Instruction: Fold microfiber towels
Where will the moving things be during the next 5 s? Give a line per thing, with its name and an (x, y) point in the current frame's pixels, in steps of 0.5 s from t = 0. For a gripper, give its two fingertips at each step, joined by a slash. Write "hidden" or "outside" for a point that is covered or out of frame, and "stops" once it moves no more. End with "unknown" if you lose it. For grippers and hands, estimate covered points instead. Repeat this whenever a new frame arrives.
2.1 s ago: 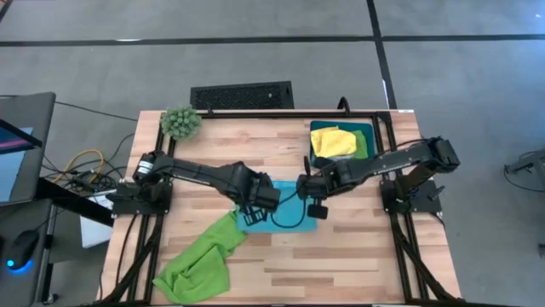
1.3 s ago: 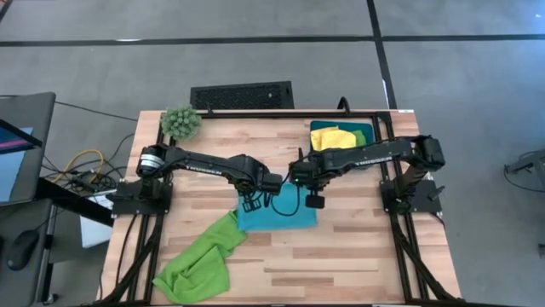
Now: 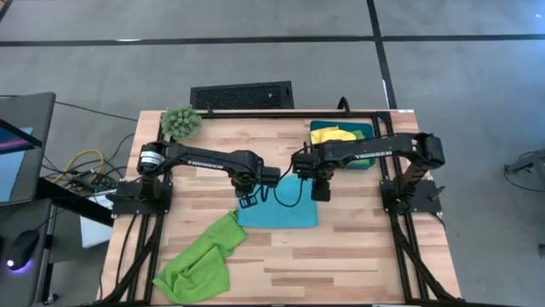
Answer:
blue microfiber towel: (277, 201) (277, 201) (277, 201) (277, 201) (277, 201) (278, 200) (276, 200) (271, 200) (265, 201) (260, 202) (259, 205)
robot's left gripper: (238, 180)/(240, 188) (229, 190)/(234, 198) (224, 206)/(229, 214) (224, 204)/(229, 213) (224, 205)/(229, 213) (224, 205)/(229, 213) (224, 205)/(230, 213) (225, 204)/(230, 212) (225, 203)/(230, 211) stops
robot's right gripper: (318, 184)/(319, 174) (322, 205)/(320, 192) (318, 228)/(313, 217) (314, 227)/(309, 218) (313, 219)/(309, 211) (311, 214)/(311, 214) (311, 206)/(311, 206) (293, 192)/(293, 192) (272, 196)/(272, 196) (257, 203)/(257, 203) (248, 216)/(248, 216)

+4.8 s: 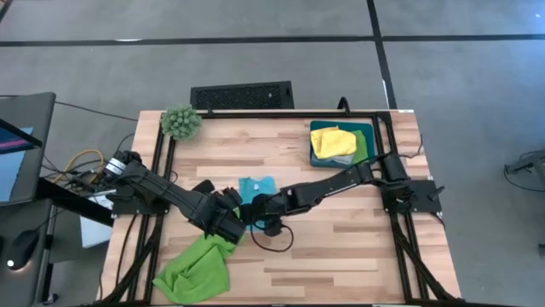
robot's left gripper: (221, 203)/(227, 211) (220, 202)/(225, 210) (220, 202)/(225, 210) (215, 203)/(221, 211) (210, 209)/(217, 215) stops
robot's right gripper: (249, 213)/(248, 213) (248, 218)/(246, 218) (249, 218)/(241, 218) (260, 203)/(253, 196) (281, 202)/(278, 192) (274, 187)/(277, 181) (270, 188)/(273, 184) (266, 192)/(270, 189) (264, 192)/(266, 190) (265, 189)/(265, 189) (267, 177)/(267, 177)

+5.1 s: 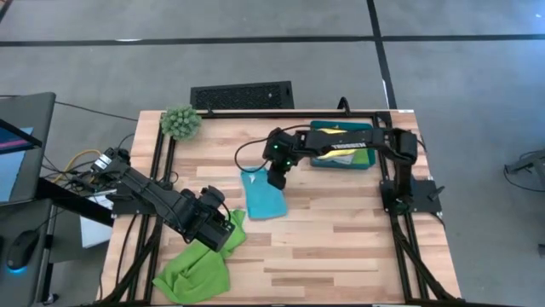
blue microfiber towel: (263, 193) (269, 176) (280, 157) (306, 138) (327, 134) (330, 131) (326, 122) (330, 108) (324, 112) (324, 123) (330, 134)
robot's right gripper: (268, 175)/(268, 175) (271, 162)/(271, 162) (278, 146)/(278, 146) (311, 122)/(311, 122) (338, 122)/(338, 122) (344, 121)/(344, 121) (334, 103)/(334, 103) (339, 94)/(339, 94) (332, 95)/(332, 95) (332, 110)/(332, 110) (348, 128)/(348, 128)

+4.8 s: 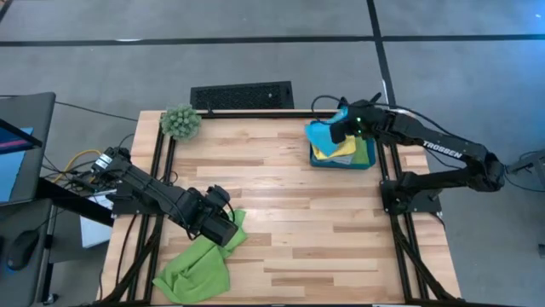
blue microfiber towel: (327, 133) (336, 136) (339, 137) stops
robot's left gripper: (216, 212)/(222, 218) (216, 212)/(222, 218) (216, 212)/(222, 218) (216, 212)/(222, 218) (216, 212)/(222, 218) (216, 212)/(222, 218) (214, 215)/(221, 220) (214, 215)/(221, 220) (215, 214)/(221, 220) (221, 208)/(228, 214) (226, 205)/(232, 211)
robot's right gripper: (342, 121)/(342, 121) (354, 132)/(354, 132) (351, 134)/(358, 131) (336, 123)/(346, 116) (327, 134)/(334, 128) (334, 136)/(342, 129) (332, 132)/(339, 124) (338, 153)/(338, 142) (333, 158)/(332, 146) (333, 156)/(332, 146) (332, 151)/(332, 146)

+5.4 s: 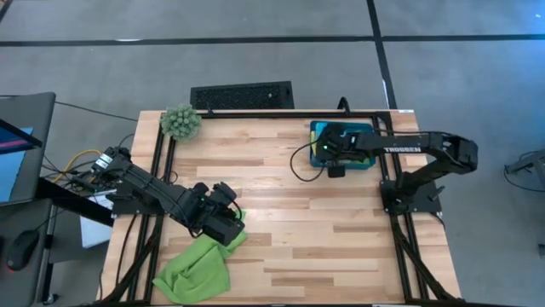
robot's left gripper: (226, 205)/(232, 211) (225, 207)/(231, 213) (225, 207)/(231, 213) (225, 207)/(231, 213) (212, 221)/(219, 226) (202, 252)/(210, 255) (198, 258)/(206, 261) stops
robot's right gripper: (326, 151)/(326, 150) (323, 159)/(323, 155) (326, 151)/(324, 142) (319, 154)/(319, 142) (316, 162)/(317, 151) (288, 200)/(286, 190) (252, 215)/(250, 206) (241, 217)/(238, 209) (237, 215)/(235, 208) (238, 215)/(236, 210) (242, 216)/(242, 216)

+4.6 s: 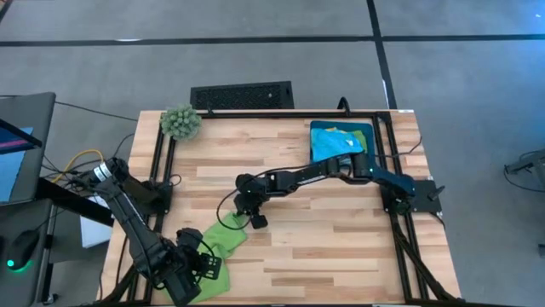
green microfiber towel: (202, 262) (206, 259) (227, 235) (239, 216) (252, 197) (261, 162) (255, 151) (253, 146) stops
robot's left gripper: (199, 261)/(208, 263) (199, 261)/(207, 263) (212, 241)/(219, 245) (232, 192)/(238, 199) (238, 202)/(242, 210) (241, 190)/(247, 197) (251, 170)/(257, 177) (249, 163)/(255, 169) (248, 158)/(254, 164) (246, 158)/(253, 164) (241, 156)/(248, 161)
robot's right gripper: (238, 216)/(237, 214) (242, 211)/(242, 211) (248, 182)/(248, 182) (253, 171)/(253, 171) (256, 154)/(256, 154) (258, 128)/(258, 128) (253, 112)/(253, 112) (253, 107)/(253, 107) stops

